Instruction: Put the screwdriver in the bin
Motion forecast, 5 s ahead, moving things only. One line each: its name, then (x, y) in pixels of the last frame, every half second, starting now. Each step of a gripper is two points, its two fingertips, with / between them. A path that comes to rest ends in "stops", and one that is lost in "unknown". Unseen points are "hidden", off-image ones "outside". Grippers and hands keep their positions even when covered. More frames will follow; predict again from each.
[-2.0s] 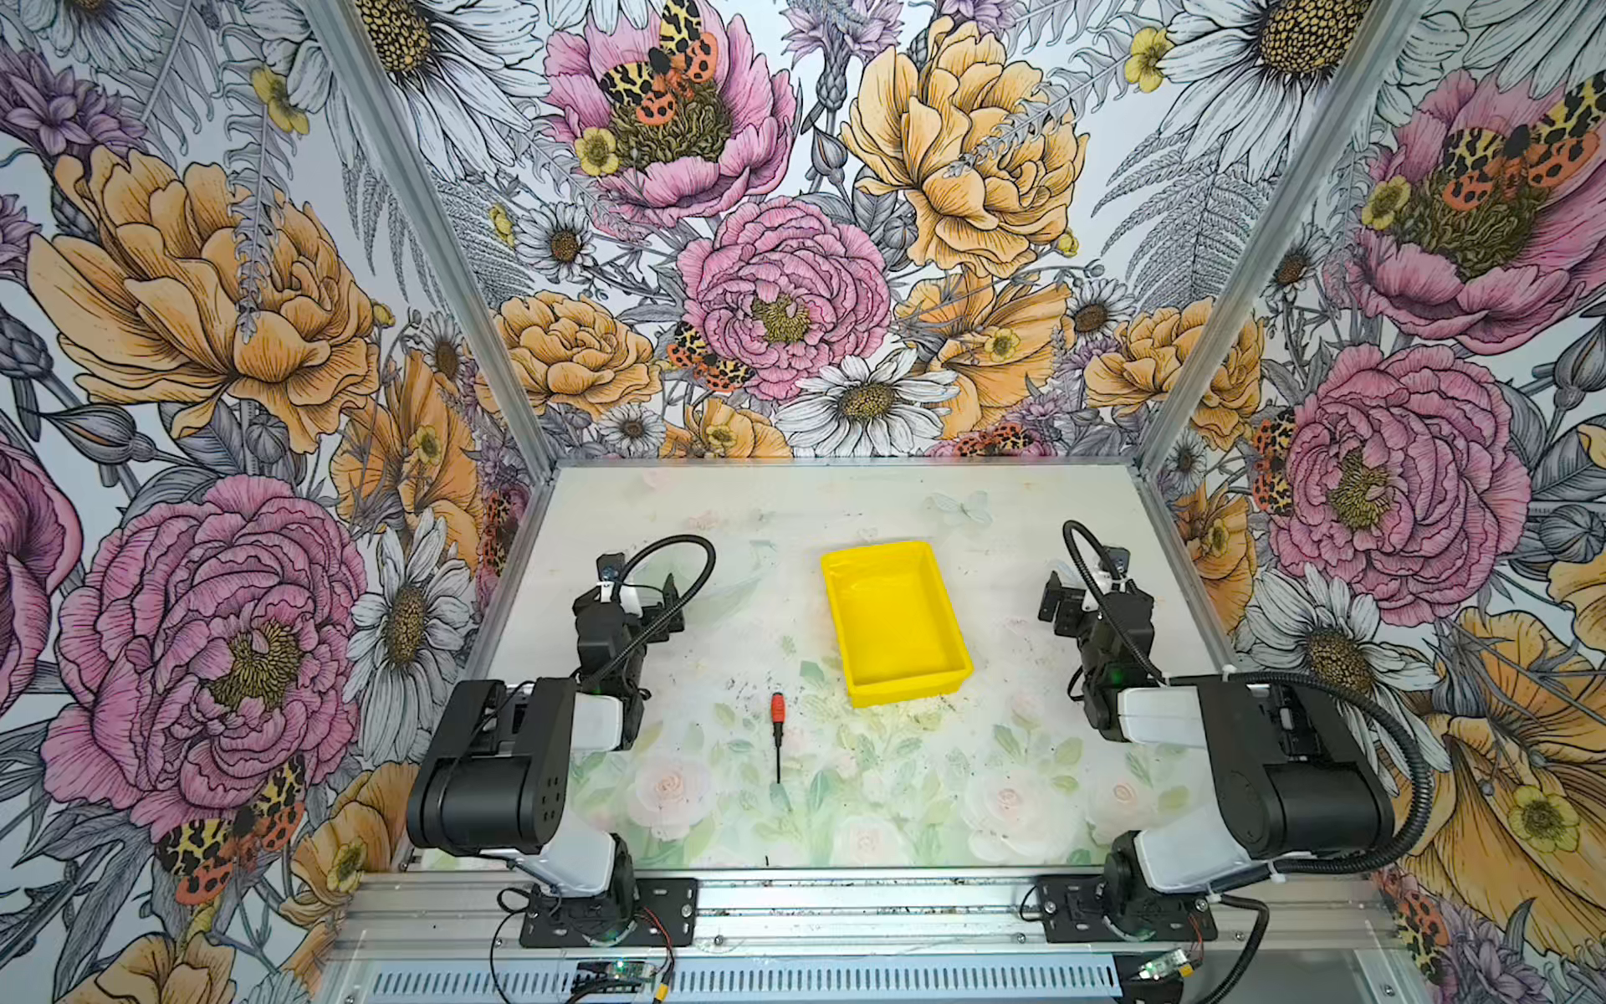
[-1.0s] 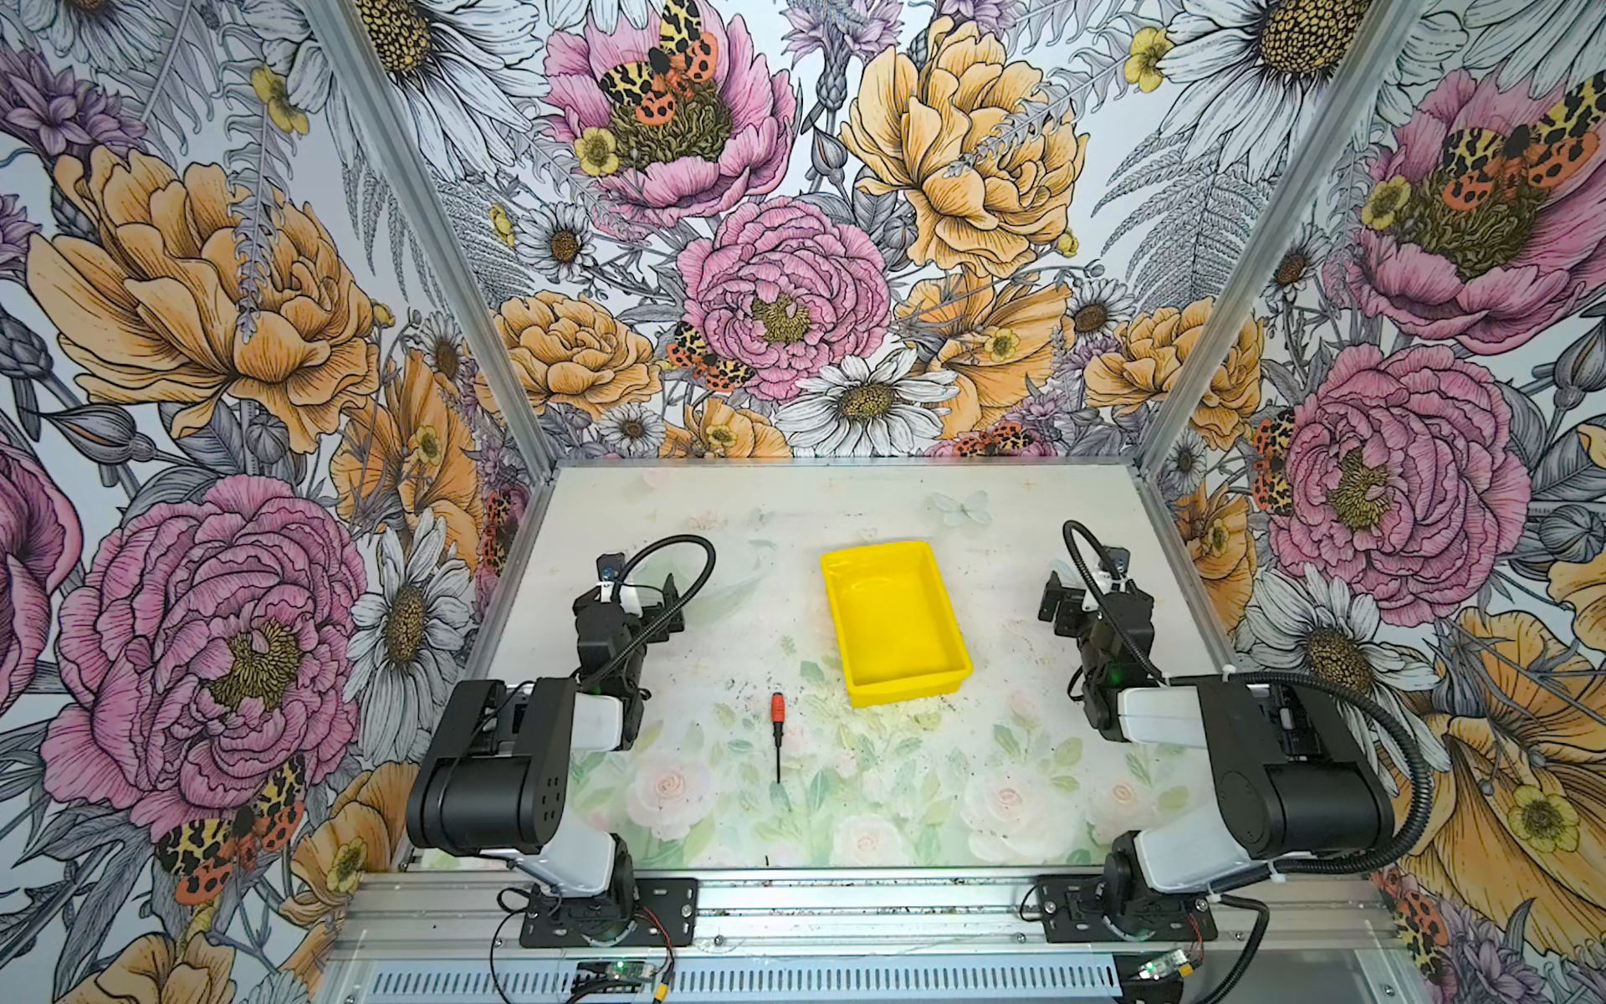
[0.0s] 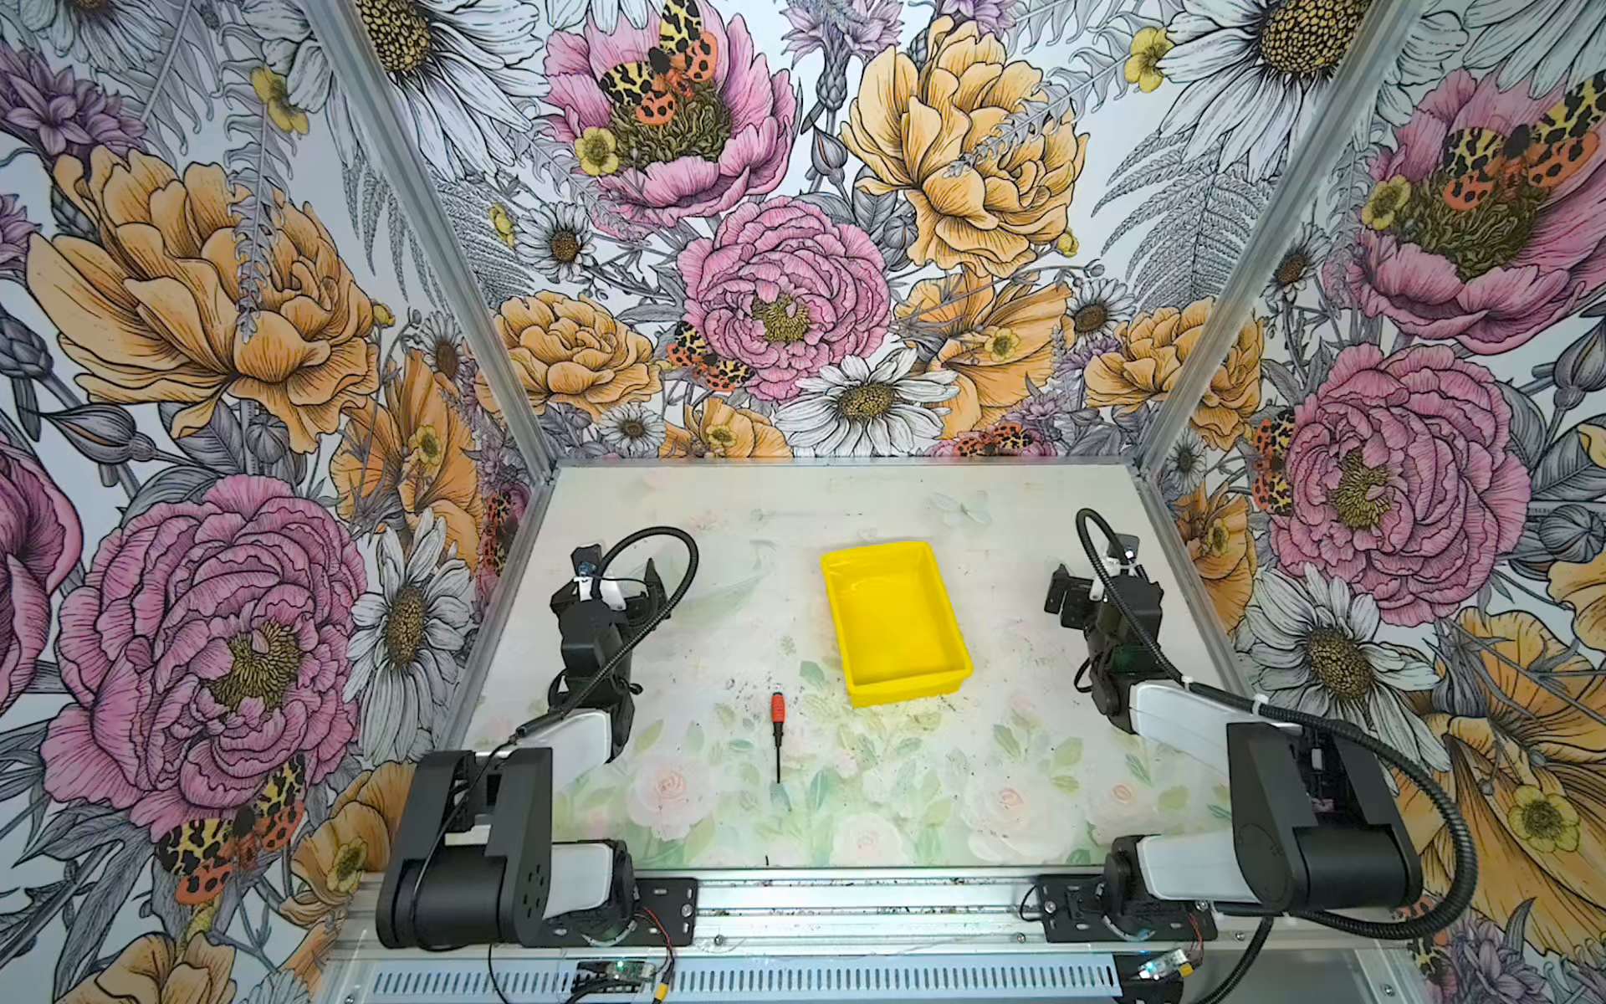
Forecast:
red-handled screwdriver: (778, 728) (778, 728) (778, 728) (778, 728) (778, 728) (778, 723) (778, 712) (809, 646) (862, 602) (886, 616) (885, 631)
left gripper: (605, 565)/(652, 560) (668, 596)/(701, 610) (730, 627)/(749, 660) (763, 667)/(787, 694) (756, 705)/(798, 705) (760, 708)/(794, 708) (766, 697)/(790, 697) (799, 634)/(819, 631) (852, 592)/(872, 588) (876, 605)/(896, 603) (874, 617)/(899, 615)
right gripper: (1059, 565)/(1104, 567) (999, 598)/(1044, 589) (939, 630)/(984, 612) (900, 660)/(947, 635) (900, 679)/(947, 654) (908, 682)/(953, 658) (914, 675)/(959, 652) (938, 652)/(987, 635) (970, 633)/(1020, 623) (987, 633)/(1037, 625) (991, 633)/(1041, 625)

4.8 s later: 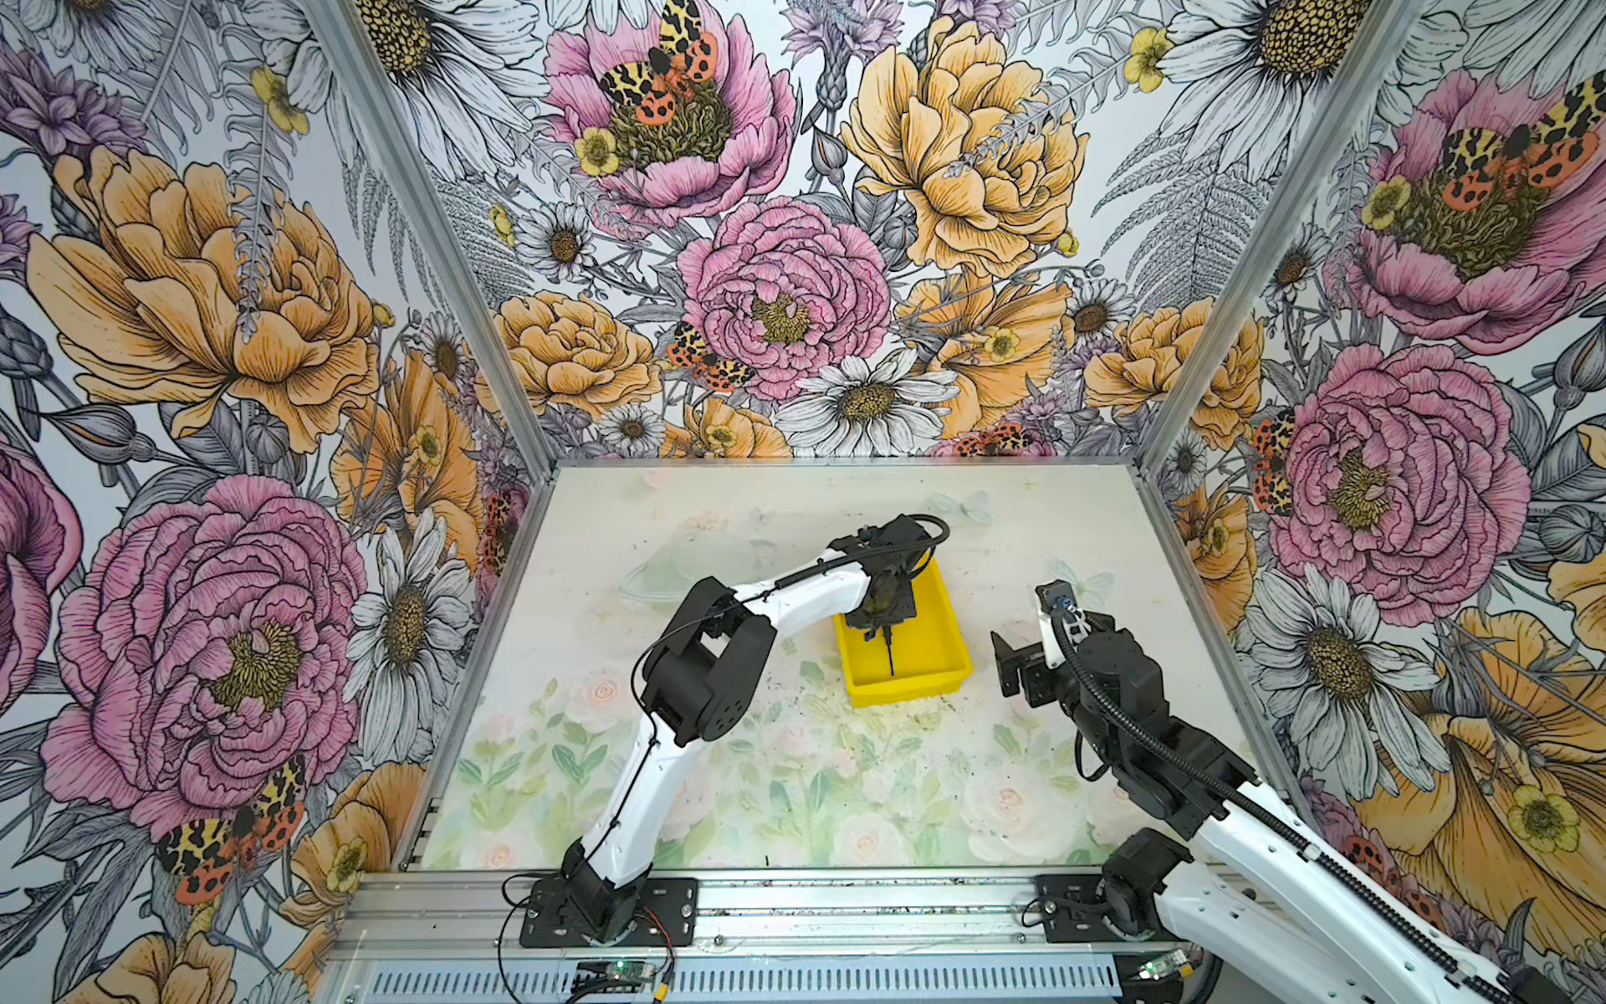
left gripper: (876, 617)/(896, 615) (870, 617)/(903, 615) (874, 604)/(915, 601) (844, 592)/(864, 618) (715, 614)/(740, 631) (621, 638)/(664, 635) (613, 613)/(659, 609) (616, 576)/(661, 571) stops
right gripper: (991, 633)/(1041, 625) (991, 633)/(1041, 625) (990, 633)/(1040, 625) (996, 625)/(1046, 620) (1028, 616)/(1077, 617) (1059, 622)/(1107, 626) (1061, 617)/(1108, 619) (1051, 594)/(1098, 596) (1044, 575)/(1092, 577) stops

